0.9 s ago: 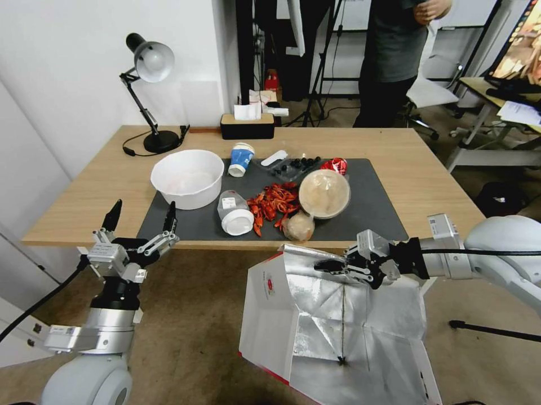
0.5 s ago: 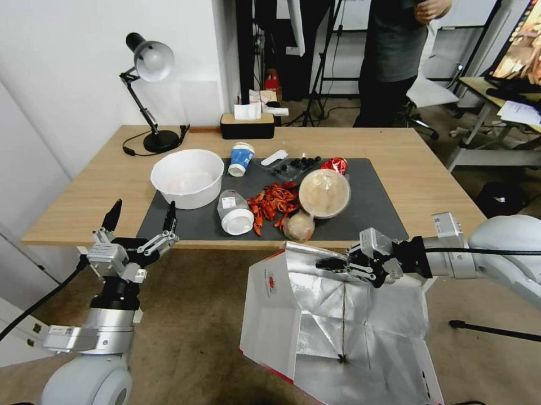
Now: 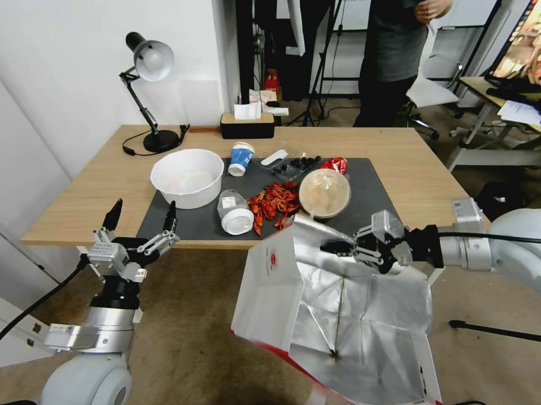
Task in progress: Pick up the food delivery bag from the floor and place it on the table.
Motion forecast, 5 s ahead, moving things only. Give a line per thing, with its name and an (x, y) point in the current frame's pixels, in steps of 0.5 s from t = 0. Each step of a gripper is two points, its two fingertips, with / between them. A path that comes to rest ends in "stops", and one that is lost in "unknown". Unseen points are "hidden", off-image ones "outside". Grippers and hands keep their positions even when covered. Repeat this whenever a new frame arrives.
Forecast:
red and white delivery bag: (336, 311) (328, 277) (331, 240) (344, 205) (379, 173) (415, 142) (442, 122) (456, 127) (449, 142) (443, 154) (436, 158)
robot's right gripper: (323, 249)/(323, 249) (327, 212)/(327, 212) (336, 173)/(336, 173) (354, 135)/(354, 136) (398, 80)/(398, 80) (470, 67)/(470, 67) (496, 80)/(496, 80) (506, 91)/(506, 90) (495, 110)/(494, 110) (487, 122)/(486, 122) (481, 128)/(481, 128)

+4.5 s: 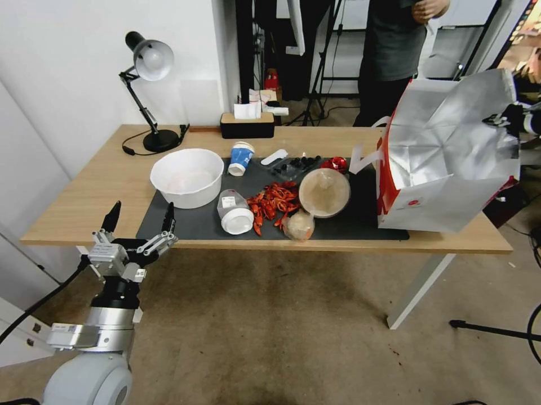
red and white delivery bag: (443, 154) (436, 158) (428, 161) (423, 164) stops
robot's left gripper: (122, 202)/(172, 203) (121, 201)/(172, 203) (121, 202)/(172, 204) (120, 203)/(171, 204) (117, 201)/(168, 202) (112, 200)/(164, 200) (122, 211)/(171, 213) (128, 235)/(173, 236) (129, 235)/(174, 236) (130, 240)/(174, 240) (131, 240)/(174, 241)
robot's right gripper: (487, 122)/(486, 122) (481, 128)/(481, 128) (483, 131)/(480, 129) (497, 130)/(469, 119) (525, 106)/(478, 94) (486, 104)/(436, 102) (466, 196)/(418, 193) (440, 241)/(398, 236) (427, 243)/(386, 240) (424, 247)/(385, 243) (424, 247)/(384, 243)

